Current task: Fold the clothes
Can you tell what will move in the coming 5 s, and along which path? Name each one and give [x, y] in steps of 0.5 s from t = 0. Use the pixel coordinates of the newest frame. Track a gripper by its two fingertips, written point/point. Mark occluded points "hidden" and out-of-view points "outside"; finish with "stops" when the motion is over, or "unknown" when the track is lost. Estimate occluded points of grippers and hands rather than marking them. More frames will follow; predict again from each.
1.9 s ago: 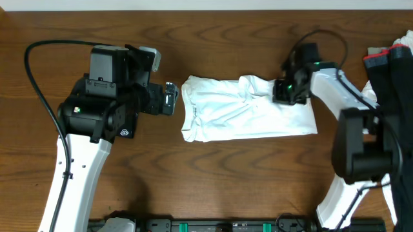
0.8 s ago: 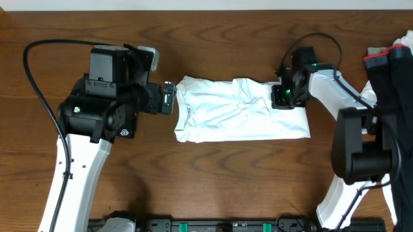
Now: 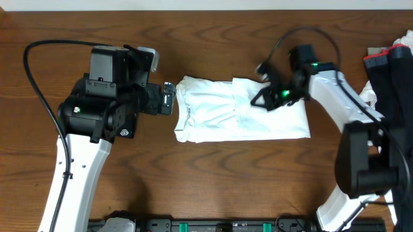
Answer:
white garment: [240, 111] [240, 111] [240, 111] [241, 111] [233, 111] [210, 112] [188, 112] [205, 115] [209, 114] stops
robot's left gripper: [142, 84]/[175, 92] [144, 86]/[177, 93] [150, 102]/[177, 98] [171, 114]/[193, 109] [195, 115]/[209, 114] [182, 126]/[183, 126] [163, 94]/[164, 94] [218, 109]/[218, 110] [229, 114]/[240, 119] [205, 98]/[220, 102] [155, 88]/[155, 88]
robot's right gripper: [252, 102]/[252, 102] [241, 113]/[241, 113] [239, 100]/[246, 98] [280, 89]/[291, 88] [282, 89]/[292, 87] [282, 89]/[292, 88] [283, 88]/[292, 87] [283, 88]/[293, 87] [283, 89]/[292, 88] [283, 88]/[289, 87] [205, 97]/[206, 96]

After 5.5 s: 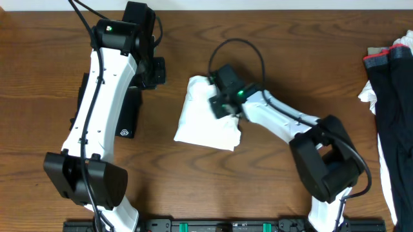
white garment: [210, 113] [212, 113] [212, 113] [213, 113] [213, 113] [219, 114] [201, 103] [168, 97] [134, 99] [110, 100] [107, 100]
folded black garment: [107, 105] [107, 105] [107, 105] [107, 105] [107, 105] [107, 105] [107, 105] [105, 106] [101, 106] [95, 107] [90, 107]
robot's left gripper: [152, 85]/[153, 85] [156, 85]/[160, 85] [176, 108]/[185, 108] [177, 104]/[196, 105] [184, 105]/[202, 106] [203, 106]/[204, 106] [195, 101]/[196, 101] [136, 87]/[137, 87] [106, 96]/[107, 96] [85, 93]/[87, 93] [63, 95]/[83, 92]
robot's right gripper: [225, 103]/[225, 103] [238, 87]/[240, 87] [236, 135]/[237, 134] [252, 131]/[254, 130] [250, 121]/[253, 120] [250, 119]/[253, 118] [251, 119]/[254, 118] stops

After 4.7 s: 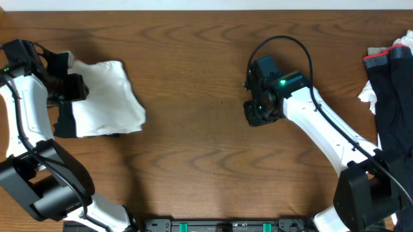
robot's left gripper: [72, 92]/[88, 91] [66, 97]/[84, 93] [75, 98]/[91, 92] [67, 113]/[85, 102] [95, 102]/[111, 98] [82, 144]/[125, 141] [82, 145]/[125, 142] [86, 135]/[126, 130] [89, 129]/[127, 124] stops
robot's right gripper: [252, 119]/[256, 118] [252, 120]/[256, 119] [244, 114]/[253, 113] [239, 113]/[255, 111] [264, 90]/[281, 89] [292, 95]/[329, 91] [299, 100]/[339, 95] [299, 99]/[339, 95] [308, 102]/[350, 100] [302, 141]/[338, 141] [295, 144]/[327, 145]

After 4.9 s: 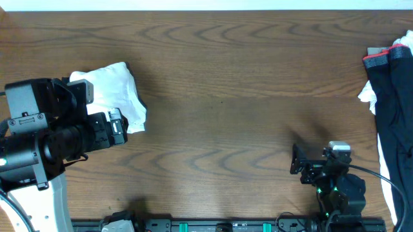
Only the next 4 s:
robot's left gripper: [89, 128]/[127, 122] [89, 128]/[127, 122] [89, 128]/[127, 122] [83, 116]/[126, 118] [107, 104]/[149, 116] [123, 136]/[159, 146] [132, 137]/[165, 146] stops

